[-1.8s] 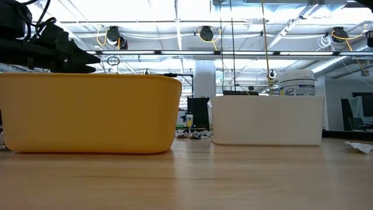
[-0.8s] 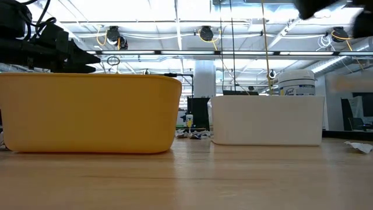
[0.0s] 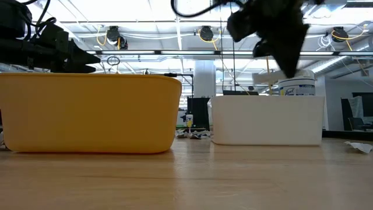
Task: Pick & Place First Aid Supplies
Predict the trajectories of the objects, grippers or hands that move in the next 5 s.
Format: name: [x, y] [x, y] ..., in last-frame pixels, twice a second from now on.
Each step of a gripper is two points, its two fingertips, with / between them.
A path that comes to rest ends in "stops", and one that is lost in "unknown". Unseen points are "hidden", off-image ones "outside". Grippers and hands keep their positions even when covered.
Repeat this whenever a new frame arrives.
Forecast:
flat beige box: [278, 76] [251, 91] hidden hidden hidden hidden hidden hidden hidden hidden hidden
robot's right gripper: [291, 79]/[291, 79] [263, 92]/[263, 92] [271, 123]/[271, 123] [271, 124]/[266, 123] [269, 96]/[269, 97] [287, 73]/[290, 78] [348, 78]/[357, 81] outside outside outside outside

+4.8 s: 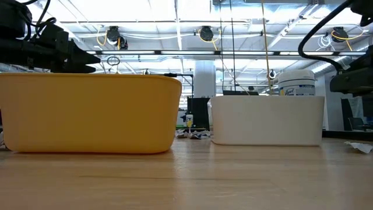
flat white packet: hidden hidden hidden [347, 69] [303, 76] [264, 90] hidden hidden hidden hidden hidden
robot's right gripper: outside outside outside [344, 78]/[343, 78] [275, 87]/[275, 87] [250, 98]/[250, 98] [237, 120]/[237, 120] [240, 120]/[236, 120] [242, 103]/[248, 102] [252, 88]/[263, 88] [308, 80]/[319, 80]

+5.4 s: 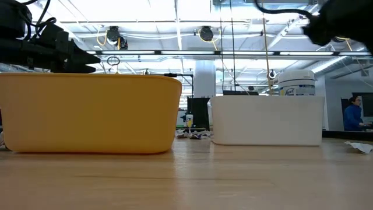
robot's right gripper: outside outside outside outside outside outside [342, 73]/[341, 73] [285, 87]/[285, 87] [260, 98]/[260, 98] [253, 118]/[253, 118] [251, 114]/[251, 111]

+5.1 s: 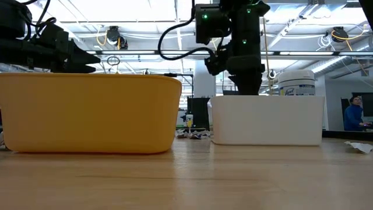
wrapped white gauze: hidden hidden hidden hidden hidden hidden hidden hidden [364, 72] [307, 79] [267, 93]
robot's right gripper: [251, 112]/[251, 109] [255, 90]/[263, 91] [277, 82]/[287, 84] [348, 78]/[354, 80] outside outside outside outside outside [296, 82]/[296, 82] [263, 102]/[263, 102]

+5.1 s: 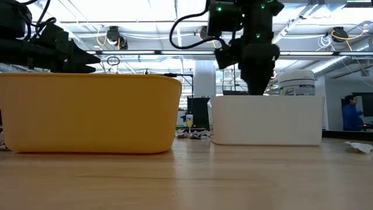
robot's right gripper: [257, 107]/[257, 107] [257, 115]/[255, 114] [274, 91]/[264, 92] [343, 76]/[312, 81] outside outside outside outside outside [323, 70]/[323, 70] [275, 88]/[275, 88]

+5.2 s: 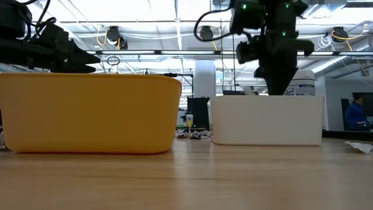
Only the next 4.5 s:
white plastic bin: [266, 120] [266, 120] [266, 120] [266, 120] [266, 120] [266, 120] [263, 120] [257, 120] stops
robot's right gripper: [272, 101]/[272, 101] [271, 108]/[269, 108] [275, 89]/[264, 96] [303, 73]/[279, 79] [369, 72]/[328, 79] outside/[337, 122] [372, 141]/[337, 136] [366, 140]/[337, 135] outside/[367, 125] outside/[372, 131]

